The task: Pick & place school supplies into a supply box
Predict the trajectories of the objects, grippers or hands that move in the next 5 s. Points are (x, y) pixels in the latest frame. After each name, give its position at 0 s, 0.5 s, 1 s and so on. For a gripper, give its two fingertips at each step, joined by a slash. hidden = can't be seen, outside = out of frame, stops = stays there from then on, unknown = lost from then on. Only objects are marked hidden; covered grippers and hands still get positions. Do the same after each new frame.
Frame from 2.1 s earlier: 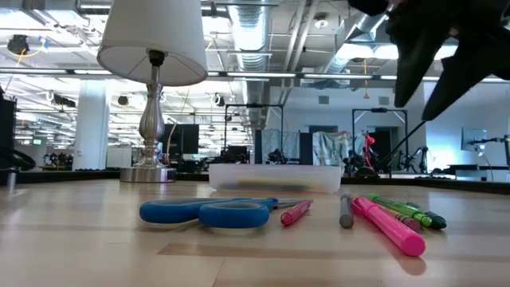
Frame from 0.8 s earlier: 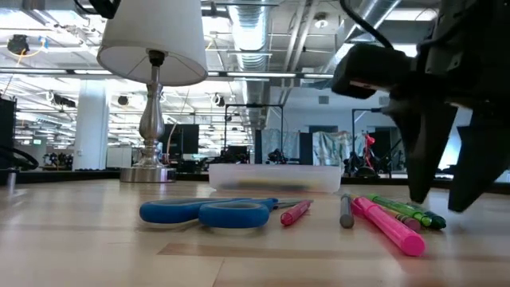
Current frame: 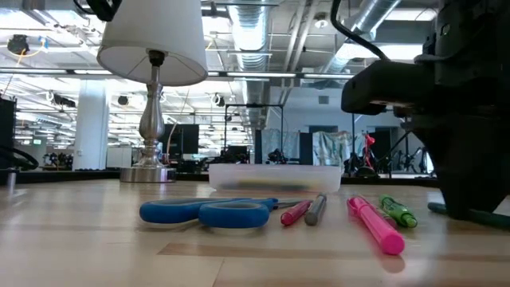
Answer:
dark green pen: (472, 215) (482, 214) (496, 200) (466, 181) (372, 153) (298, 135) (300, 156) (293, 173) (287, 186) stops
robot's left gripper: outside outside outside outside outside (170, 16)/(168, 8) (179, 24)/(178, 16) (178, 31)/(177, 23) (185, 65)/(182, 55) (204, 72)/(199, 56) (213, 103)/(207, 86)
robot's right gripper: (484, 228)/(502, 230) outside outside (487, 164)/(488, 164) (329, 119)/(330, 119) (292, 135)/(293, 135) (299, 155)/(300, 155) (297, 155)/(300, 156) (299, 113)/(302, 116) (344, 65)/(346, 67) (388, 28)/(388, 31)

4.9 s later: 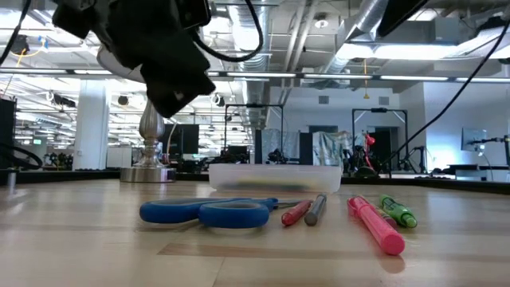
blue-handled scissors: (222, 211) (222, 211) (222, 211) (222, 211) (222, 211) (222, 211) (222, 211) (218, 211) (199, 210) (180, 208) (167, 203)
robot's left gripper: (213, 87)/(208, 70) (214, 158)/(206, 145) (189, 191)/(177, 184) (201, 184)/(186, 180) (195, 189)/(179, 185) (209, 184)/(196, 182) (246, 147)/(238, 141) (269, 152)/(267, 147) (242, 189)/(234, 187) (182, 225)/(166, 227) (174, 211)/(164, 215)
robot's right gripper: (380, 34)/(381, 37) (413, 17)/(414, 20) (421, 9)/(421, 13) (421, 9)/(421, 13) (421, 9)/(421, 13) (421, 9)/(421, 13) (420, 8)/(420, 12) (419, 8)/(419, 12) (419, 8)/(420, 12) (421, 20)/(422, 23) (422, 21)/(422, 24)

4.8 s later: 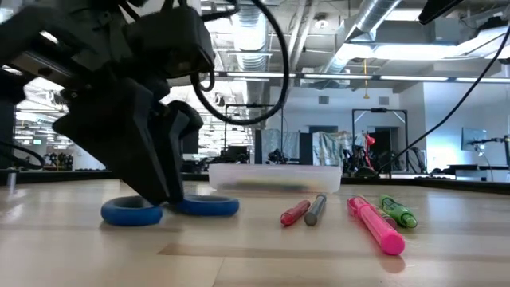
blue-handled scissors: (168, 207) (165, 196) (166, 196) (168, 196) (171, 196) (171, 196) (166, 195) (161, 193) (159, 193) (153, 193) (150, 192)
robot's left gripper: (162, 221)/(148, 225) (190, 171)/(177, 172) (179, 172)/(164, 177) (180, 182)/(164, 188) (207, 189)/(183, 204) (217, 188)/(195, 202) (222, 183)/(208, 197) (213, 186)/(201, 199) (197, 197)/(186, 204) (191, 201)/(183, 204) (190, 201)/(186, 203)

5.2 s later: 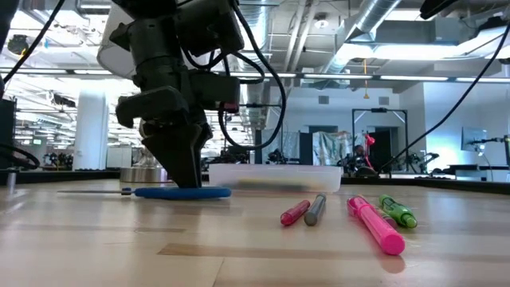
blue-handled scissors: (148, 192) (194, 155) (236, 129) (259, 134) (263, 146) (263, 165) (265, 185) stops
robot's left gripper: (194, 196)/(190, 198) (218, 171)/(216, 171) (275, 119)/(276, 118) (292, 109)/(294, 109) (290, 137)/(294, 137) (292, 137)/(299, 136) (278, 72)/(279, 63) (172, 61)/(160, 49) (144, 99)/(131, 95) (129, 122)/(116, 118) (133, 119)/(120, 112)
robot's right gripper: (424, 13)/(424, 18) (423, 13)/(423, 18) (422, 12)/(423, 17) (421, 11)/(421, 17) (417, 15)/(418, 19) (415, 14)/(416, 18) (404, 19)/(406, 28) (378, 95)/(388, 105) (371, 140)/(395, 150) (383, 186)/(414, 192) (379, 186)/(407, 190)

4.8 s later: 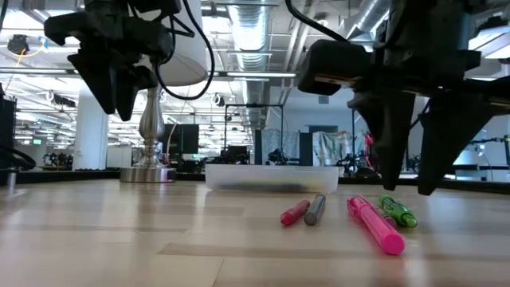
light green pen: (398, 211) (399, 212) (412, 212) (435, 211) (441, 204) (453, 182) (384, 161) (309, 141) (292, 139) (288, 139) (284, 138)
pink highlighter: (375, 225) (375, 226) (368, 226) (357, 225) stops
yellow pencil with eraser: (378, 211) (377, 213) (381, 213) (388, 214) stops
robot's left gripper: (126, 120)/(111, 114) (141, 119)/(128, 115) (151, 118)/(141, 115) (158, 115)/(151, 113) (161, 114)/(156, 111) (161, 114)/(156, 111) (162, 114)/(158, 111) (162, 114)/(162, 112) stops
robot's right gripper: (390, 187)/(420, 192) (380, 206)/(410, 210) (414, 219)/(444, 220) (441, 233)/(453, 233) (440, 228)/(445, 228) (457, 187)/(460, 186) (371, 133)/(372, 133) (305, 140)/(306, 140) (288, 140)/(288, 140) (287, 140)/(289, 140) (283, 139)/(285, 139)

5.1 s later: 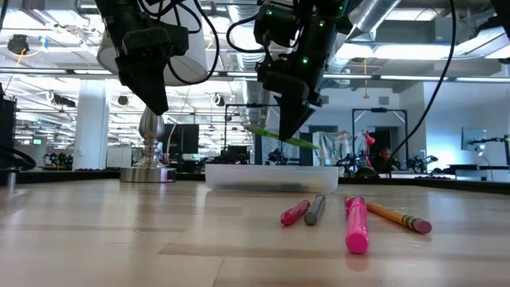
light green pen: (282, 138) (268, 182) stops
gray pen: (316, 210) (316, 210) (316, 210) (316, 210) (316, 210) (316, 210) (267, 206) (244, 204) stops
pinkish red pen: (296, 212) (296, 212) (296, 212) (296, 212) (296, 212) (296, 212) (245, 213) (153, 210) (58, 207) (11, 202) hidden
robot's left gripper: (161, 114)/(165, 111) (161, 114)/(165, 111) (218, 73)/(214, 63) (262, 57)/(251, 44) (295, 95)/(283, 85) (326, 145)/(313, 144) (326, 194)/(315, 201) (270, 203)/(256, 203) (252, 166)/(222, 165) (101, 175)/(60, 158) (40, 171)/outside
robot's right gripper: (282, 139)/(284, 139) (280, 135)/(285, 135) (322, 79)/(328, 81) (392, 43)/(401, 47) (435, 23)/(448, 30) (472, 36)/(488, 42) (491, 40)/(508, 46) (489, 40)/(506, 46) (482, 40)/(498, 45) (494, 36)/(508, 42) (507, 32)/outside

